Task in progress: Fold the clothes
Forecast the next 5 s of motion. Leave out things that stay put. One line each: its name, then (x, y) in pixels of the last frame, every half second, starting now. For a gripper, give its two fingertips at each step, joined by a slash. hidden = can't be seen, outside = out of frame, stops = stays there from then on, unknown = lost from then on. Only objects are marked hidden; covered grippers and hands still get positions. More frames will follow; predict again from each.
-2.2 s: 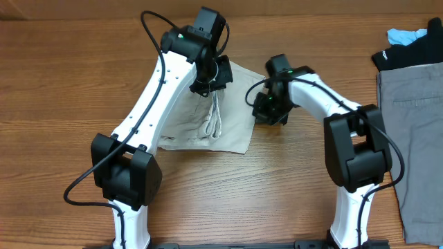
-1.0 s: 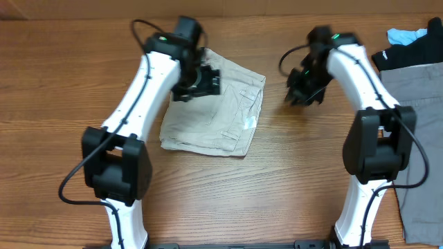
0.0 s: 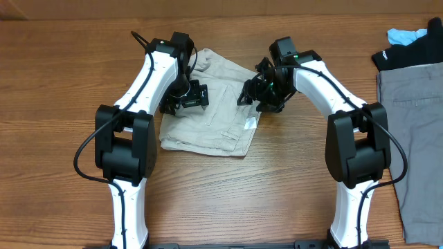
beige shorts: (213, 107) (213, 107) (213, 107) (224, 102) (224, 102) (224, 102) (224, 102) (224, 102) (224, 102) (224, 103) (228, 107)
robot's left gripper: (176, 113)/(204, 108) (175, 113)/(205, 108) (174, 112)/(203, 108) (171, 111)/(200, 107) (171, 111)/(199, 107) (173, 110)/(198, 106) (173, 110)/(197, 106) (188, 82)/(198, 80) (211, 86)/(211, 86) (207, 88)/(209, 88) (171, 86)/(171, 86)
robot's right gripper: (238, 104)/(256, 109) (237, 101)/(249, 105) (247, 105)/(247, 105) (260, 97)/(270, 100) (259, 104)/(268, 106) (243, 129)/(247, 130) (280, 135)/(280, 135) (265, 100)/(281, 105) (248, 112)/(249, 113) (244, 136)/(244, 136) (253, 140)/(253, 140)

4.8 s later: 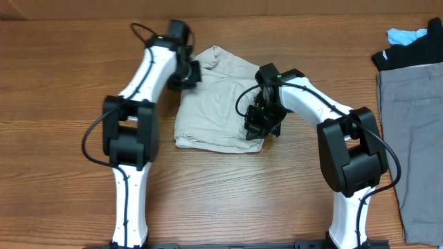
beige shorts: (224, 104) (234, 112) stops
robot's left gripper: (190, 85)/(192, 85) (161, 83)/(161, 83) (199, 98)/(199, 98) (220, 126)/(221, 125) (214, 144)/(214, 144) (211, 145)/(211, 145) (212, 96)/(215, 96) (206, 97)/(208, 97) (200, 95)/(203, 95) stops
robot's right gripper: (249, 139)/(249, 139) (267, 138)/(267, 138) (263, 90)/(272, 93) (260, 84)/(260, 84) (258, 98)/(258, 98) (266, 90)/(269, 92) (279, 85)/(280, 85) (251, 121)/(251, 121) (256, 121)/(256, 121) (252, 146)/(252, 146) (254, 154)/(254, 154)

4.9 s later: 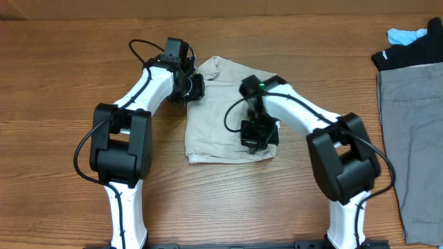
beige shorts: (233, 113) (240, 115) (243, 116) (243, 116) (244, 116) (245, 106) (169, 90) (86, 74) (85, 63) (86, 56) (89, 50)
robot's left gripper: (199, 95)/(201, 95) (182, 97)/(183, 96) (168, 103)/(196, 94) (196, 135)/(224, 129) (201, 132)/(221, 127) (211, 114)/(212, 114) (141, 91)/(142, 90) (83, 110)/(83, 110) (88, 97)/(88, 96) (103, 84)/(103, 83) (99, 79)/(98, 78)
robot's right gripper: (253, 153)/(253, 153) (267, 154)/(267, 154) (262, 108)/(294, 117) (268, 95)/(301, 105) (268, 95)/(301, 105) (268, 97)/(301, 107) (270, 99)/(303, 109) (270, 99)/(303, 108) (270, 99)/(303, 108) (272, 101)/(306, 110) (273, 102)/(307, 111)

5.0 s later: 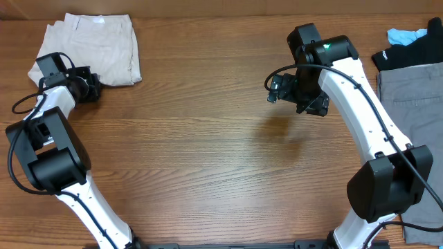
beige shorts: (89, 50) (86, 51) (67, 62) (56, 64) (57, 59) (60, 56) stops
robot's left gripper: (99, 79)/(99, 78) (99, 81)/(98, 80) (70, 99)/(69, 98) (65, 95)/(64, 95) (70, 85)/(70, 84) (75, 81)/(75, 81) (72, 79)/(72, 78) (70, 85)/(73, 67) (68, 102)/(72, 73) (70, 78)/(70, 77) (90, 69)/(90, 69)

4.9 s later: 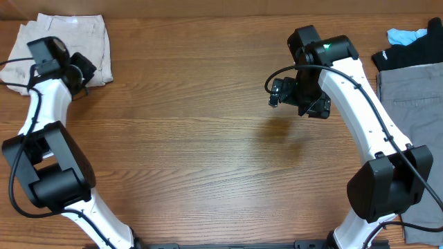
robot's left gripper: (89, 69)/(89, 69) (91, 78)/(91, 78) (99, 85)/(99, 85) (86, 57)/(86, 57) (72, 73)/(72, 73) (63, 89)/(69, 85) (55, 67)/(55, 66) (72, 106)/(72, 106) (72, 98)/(72, 98) (68, 89)/(68, 89) (68, 87)/(71, 83)

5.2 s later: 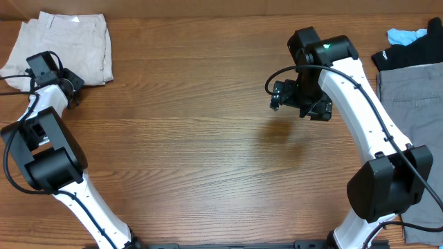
robot's left gripper: (69, 91)/(74, 84) (62, 107)/(76, 91) (55, 85)/(72, 62) (57, 135)/(95, 113) (85, 190)/(134, 181) (91, 193)/(134, 180) (96, 199)/(138, 185) stops
robot's right gripper: (276, 109)/(311, 118) (275, 108)/(310, 116) (282, 90)/(320, 100) (299, 114)/(343, 119) (332, 119)/(374, 130) (311, 107)/(352, 119) (304, 101)/(344, 112) (307, 100)/(347, 112) (346, 108)/(377, 125) (334, 129)/(360, 139) (338, 133)/(364, 140)

